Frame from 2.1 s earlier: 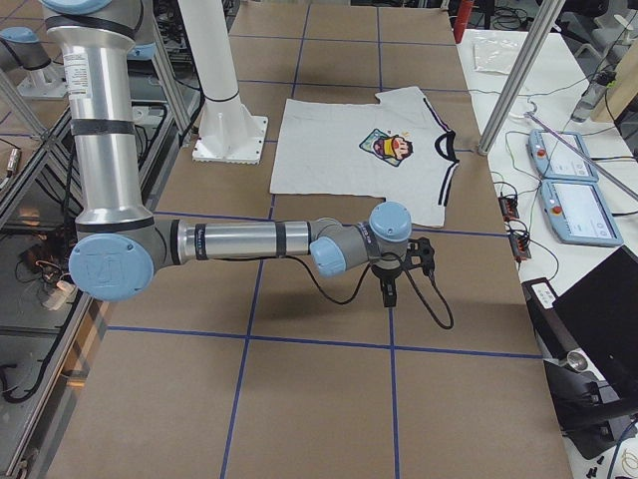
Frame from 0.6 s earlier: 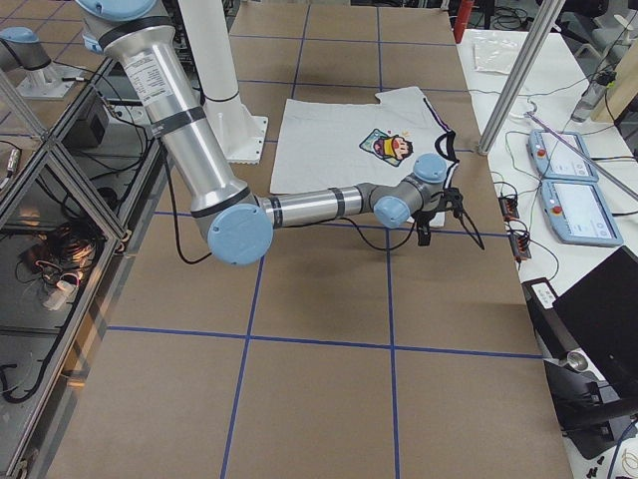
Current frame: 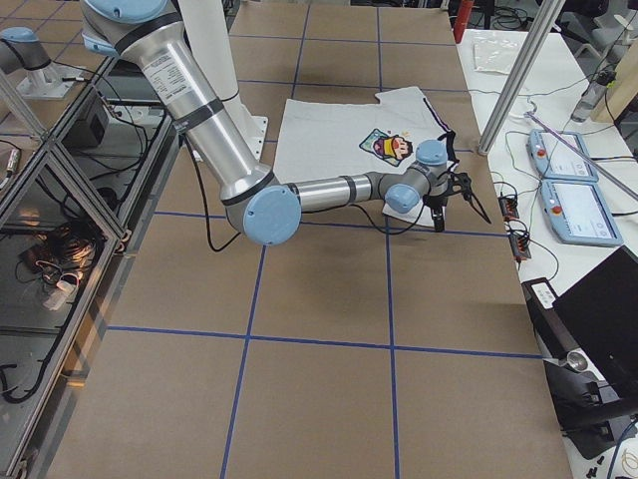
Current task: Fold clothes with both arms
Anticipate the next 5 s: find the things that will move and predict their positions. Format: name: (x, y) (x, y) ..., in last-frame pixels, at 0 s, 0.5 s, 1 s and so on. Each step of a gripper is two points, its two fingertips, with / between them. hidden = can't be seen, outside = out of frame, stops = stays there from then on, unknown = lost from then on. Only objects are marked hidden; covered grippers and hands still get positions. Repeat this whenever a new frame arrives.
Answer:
robot's left gripper: outside outside outside outside outside outside outside outside outside outside/(371, 2) (388, 18)/(382, 25)
robot's right gripper: (434, 211)/(439, 231) (443, 215)/(446, 233) (445, 214)/(445, 230) (442, 219)/(443, 229) (443, 220)/(443, 220) (436, 185)/(436, 185) (427, 166)/(427, 166) (431, 168)/(431, 168) (433, 171)/(433, 171) (435, 161)/(432, 171) (429, 141)/(424, 160)

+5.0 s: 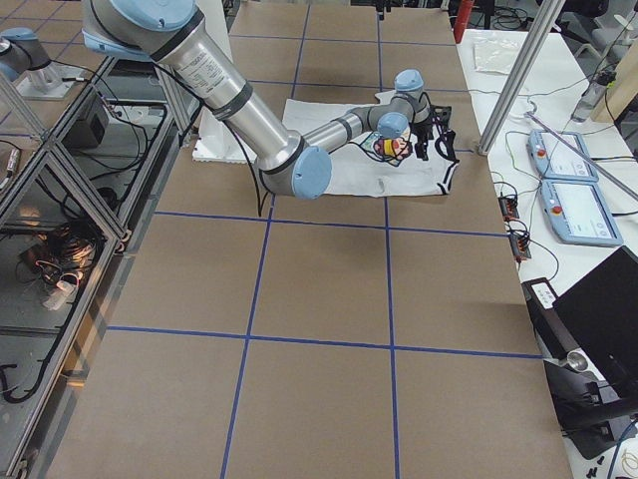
robot's left gripper: (387, 15)/(381, 22) (392, 42)/(389, 49) (400, 62)/(401, 69) (396, 76)/(401, 82) (377, 87)/(384, 93) (375, 91)/(381, 96) (375, 94)/(380, 98) (376, 96)/(377, 97) (379, 93)/(379, 93) (391, 93)/(391, 93) (389, 106)/(389, 106)
robot's right gripper: (430, 141)/(425, 160) (415, 142)/(410, 164) (401, 153)/(395, 176) (400, 157)/(394, 180) (399, 157)/(394, 180) (399, 157)/(394, 180) (399, 157)/(394, 180) (399, 156)/(394, 179) (399, 156)/(395, 179) (401, 158)/(395, 181) (400, 163)/(395, 186)

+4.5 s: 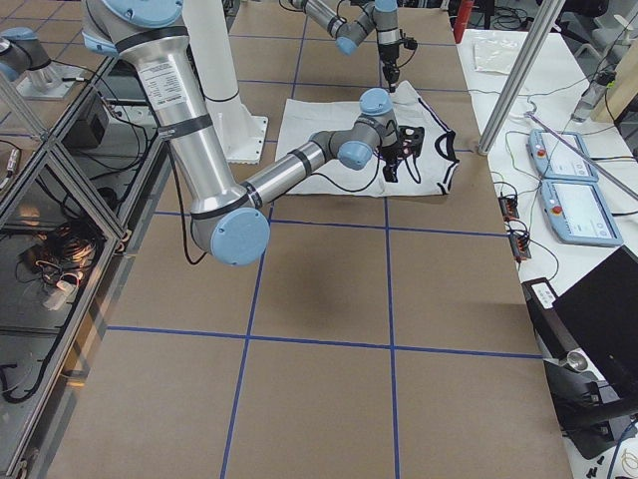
robot's left gripper: (392, 93)/(392, 93) (389, 106)/(389, 106) (388, 110)/(388, 111) (396, 92)/(399, 97) (397, 87)/(400, 90) (391, 90)/(395, 92) (390, 91)/(394, 94) (392, 94)/(395, 96) (396, 93)/(396, 94) (407, 88)/(407, 88) (423, 88)/(423, 88)

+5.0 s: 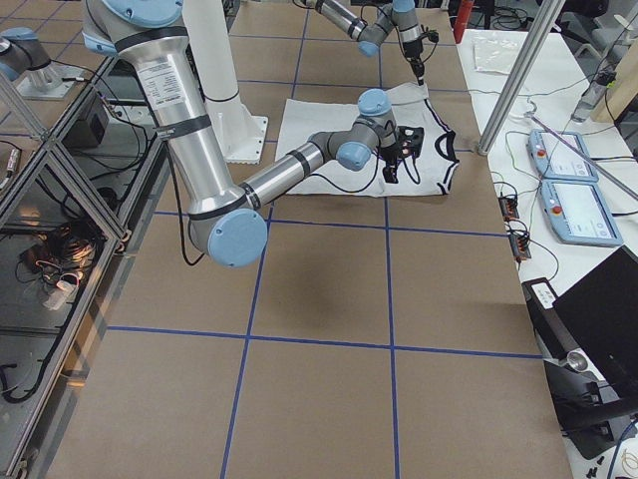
robot's left gripper: (422, 87)/(422, 87) (423, 101)/(423, 101) (425, 104)/(426, 105) (421, 99)/(426, 103) (397, 85)/(401, 87) (374, 73)/(378, 75) (363, 68)/(369, 69) stops
robot's right gripper: (401, 159)/(396, 182) (401, 162)/(395, 185) (401, 162)/(395, 185) (400, 162)/(394, 185) (376, 148)/(365, 168) (328, 158)/(314, 177) (301, 171)/(284, 186) (288, 181)/(271, 194) (284, 180)/(268, 193) (282, 182)/(268, 193) (277, 188)/(273, 191)

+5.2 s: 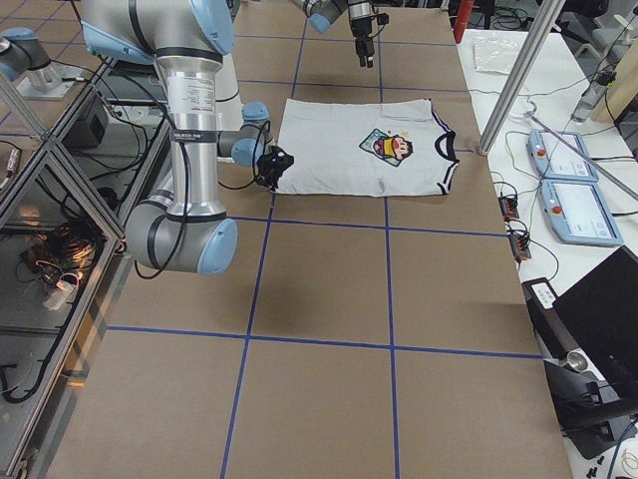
robot's left gripper: (363, 68)/(370, 69) (343, 81)/(349, 83) (327, 82)/(333, 84) (311, 86)/(316, 90) (297, 92)/(302, 98) (285, 98)/(289, 104) (284, 101)/(286, 104) (285, 100)/(288, 104) (288, 101)/(289, 104) (288, 101)/(289, 101) (284, 98)/(284, 98)
robot's right gripper: (275, 188)/(274, 189) (274, 181)/(273, 181) (274, 179)/(274, 179) (274, 177)/(274, 177) (273, 176)/(272, 177) (273, 175)/(273, 176) (275, 174)/(275, 175) (276, 174)/(275, 175) (276, 173)/(275, 174) (276, 174)/(275, 174) (266, 172)/(266, 173)

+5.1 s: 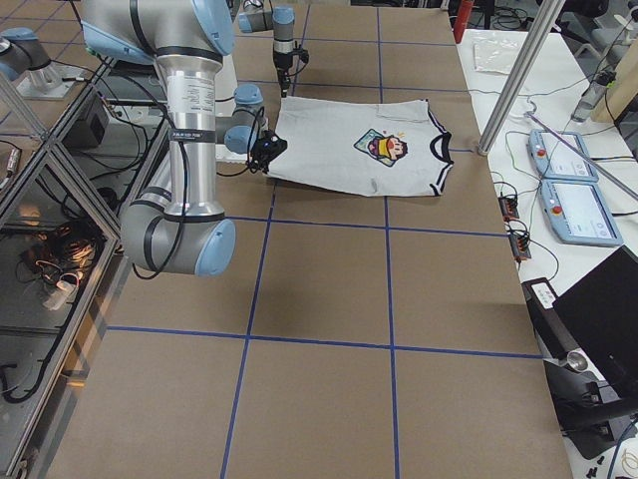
white printed T-shirt: (361, 146) (355, 144) (356, 145) (361, 147) (375, 149) (387, 150) (389, 150) stops
robot's left gripper: (283, 98)/(283, 98) (279, 91)/(279, 91) (291, 78)/(291, 79) (332, 86)/(332, 86) (375, 85)/(376, 85) (396, 90)/(396, 90) (407, 89)/(407, 89) (410, 92)/(410, 92) (414, 95)/(415, 96) (418, 90)/(421, 93) (417, 89)/(420, 92)
robot's right gripper: (264, 172)/(263, 172) (259, 168)/(258, 169) (271, 169)/(270, 170) (311, 164)/(310, 164) (363, 168)/(362, 168) (405, 174)/(404, 174) (424, 176)/(423, 177) (427, 183)/(426, 184) (430, 187)/(428, 189) (439, 173)/(427, 187) (404, 169)/(389, 185)

